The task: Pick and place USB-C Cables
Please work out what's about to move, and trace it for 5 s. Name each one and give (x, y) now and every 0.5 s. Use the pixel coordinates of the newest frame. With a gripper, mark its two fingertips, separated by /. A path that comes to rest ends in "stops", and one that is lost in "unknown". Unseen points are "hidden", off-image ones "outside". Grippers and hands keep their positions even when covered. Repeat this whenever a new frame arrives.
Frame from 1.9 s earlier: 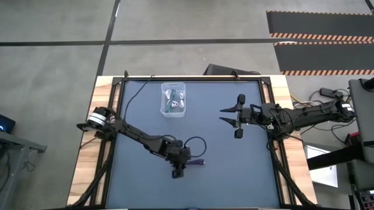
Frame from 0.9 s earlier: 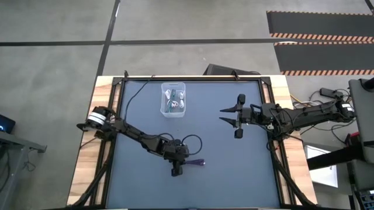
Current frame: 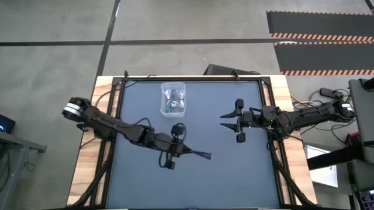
purple coiled USB-C cable: (200, 154) (194, 143) (184, 134) (178, 130) (178, 128) (179, 126) (179, 126) (180, 126) (180, 125) (180, 124) hidden
robot's left gripper: (191, 153)/(191, 153) (187, 141)/(187, 142) (180, 131)/(180, 131) (172, 128)/(173, 128) (173, 124)/(173, 125) (173, 124)/(173, 124) (173, 124)/(173, 124) (173, 124)/(173, 125) (173, 121)/(174, 127) (172, 116)/(174, 124) (170, 112)/(172, 119)
robot's right gripper: (221, 122)/(220, 117) (217, 122)/(217, 117) (199, 126)/(199, 121) (189, 126)/(189, 121) (184, 126)/(184, 119) (181, 130)/(180, 120) (173, 130)/(173, 122) (172, 125)/(172, 125) (171, 126)/(171, 126) (172, 124)/(172, 124) (177, 117)/(177, 117)

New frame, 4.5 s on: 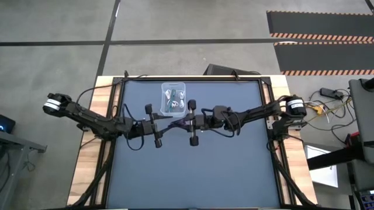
purple coiled USB-C cable: (180, 124) hidden hidden hidden hidden hidden (173, 96) (174, 97) (174, 98) stops
robot's left gripper: (172, 116)/(174, 124) (170, 112)/(172, 119) (161, 102)/(165, 109) stops
robot's right gripper: (172, 124)/(172, 124) (177, 117)/(177, 117) (182, 100)/(182, 100) (184, 85)/(184, 85) (180, 79)/(180, 79) (170, 84)/(170, 84) (170, 89)/(170, 89) (170, 90)/(170, 90) (172, 92)/(172, 92) (173, 95)/(173, 95) (174, 96)/(175, 96)

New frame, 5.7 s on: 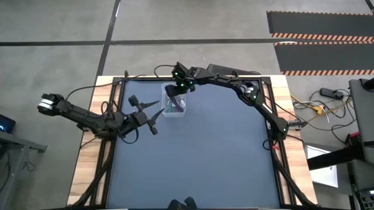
robot's left gripper: (158, 101)/(163, 107) (160, 103)/(164, 109) (164, 120)/(164, 128) (157, 123)/(156, 131) (155, 124)/(154, 131) (154, 125)/(153, 131) (151, 127)/(151, 128) (143, 125)/(143, 125) (137, 122)/(137, 122) stops
robot's right gripper: (172, 95)/(174, 94) (165, 97)/(166, 95) (161, 107)/(162, 106) (175, 109)/(176, 108) (192, 112)/(192, 110) (205, 111)/(205, 110) (215, 112)/(215, 111) (222, 112)/(223, 111) (228, 109)/(229, 108) (231, 109)/(231, 108) (233, 108)/(234, 107)

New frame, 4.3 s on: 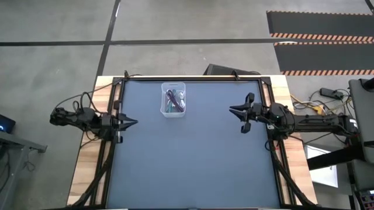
robot's right gripper: (230, 109)/(230, 107) (232, 109)/(232, 107) (236, 107)/(237, 106) (240, 109)/(240, 107) (240, 112)/(240, 110) stops

